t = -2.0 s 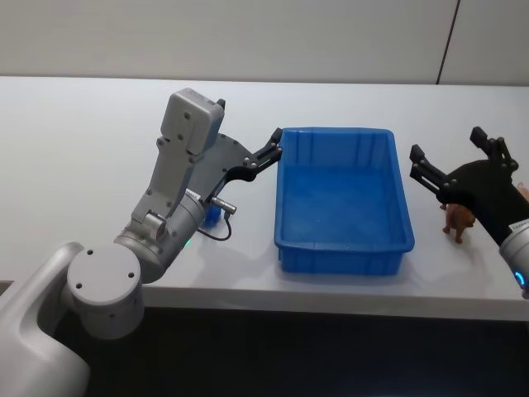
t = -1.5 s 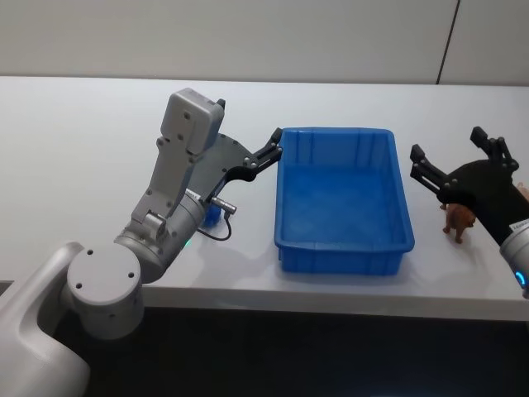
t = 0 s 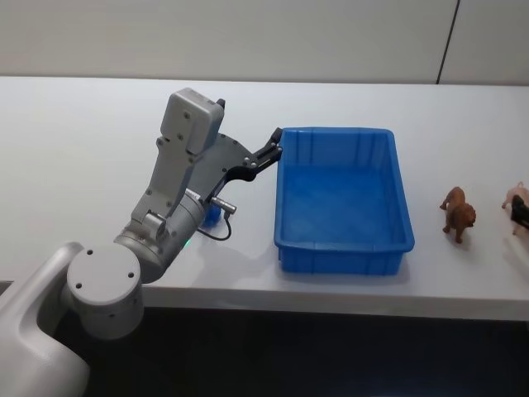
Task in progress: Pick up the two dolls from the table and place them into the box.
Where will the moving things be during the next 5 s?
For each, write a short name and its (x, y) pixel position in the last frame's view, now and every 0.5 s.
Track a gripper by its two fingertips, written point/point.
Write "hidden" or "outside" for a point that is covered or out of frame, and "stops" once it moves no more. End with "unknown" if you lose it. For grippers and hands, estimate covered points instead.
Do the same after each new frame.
pink toy pig: (523, 208) (523, 208) (523, 208) (520, 199) (510, 176) (501, 154) (459, 156) (394, 175) (336, 217) (324, 228) (324, 228)
robot's right gripper: (518, 205)/outside (520, 222)/outside (512, 228)/outside (518, 230)/outside (518, 219)/outside (508, 187)/(522, 184) (469, 151)/(483, 145) (401, 154)/(413, 147) (366, 165)/(395, 146) (383, 161)/(429, 136) (427, 183)/(476, 164)

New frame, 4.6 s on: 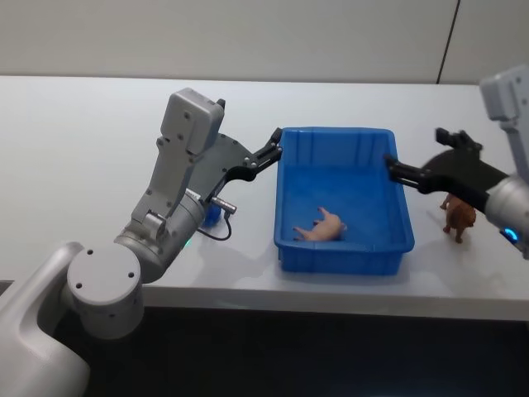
pink toy pig: (324, 228) (324, 228) (324, 228) (324, 228) (324, 228) (324, 228) (323, 228) (317, 227) (312, 226) stops
brown toy lion: (458, 213) (458, 213) (458, 213) (458, 213) (461, 208) (460, 186) (436, 155) (400, 183) (364, 211) (357, 217) (357, 217)
robot's right gripper: (391, 162)/(438, 139) (433, 189)/(483, 172) (447, 217)/(496, 202) (442, 226)/(484, 213) (451, 220)/(474, 214) (452, 199)/(474, 192) (422, 156)/(444, 146) (377, 148)/(400, 136) (363, 150)/(405, 126) (401, 151)/(448, 127) (422, 157)/(469, 133)

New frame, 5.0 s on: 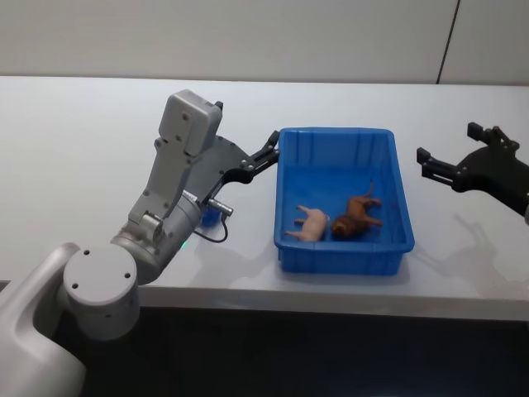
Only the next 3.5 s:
small blue toy: (205, 210) (205, 210) (205, 210) (205, 210) (205, 210) (210, 202) (218, 188) (227, 175)
robot's left gripper: (214, 108)/(267, 135) (199, 140)/(249, 163) (186, 187)/(231, 208) (179, 202)/(220, 225) (174, 199)/(214, 223) (183, 194)/(216, 214) (193, 194)/(214, 207) (210, 171)/(227, 183)

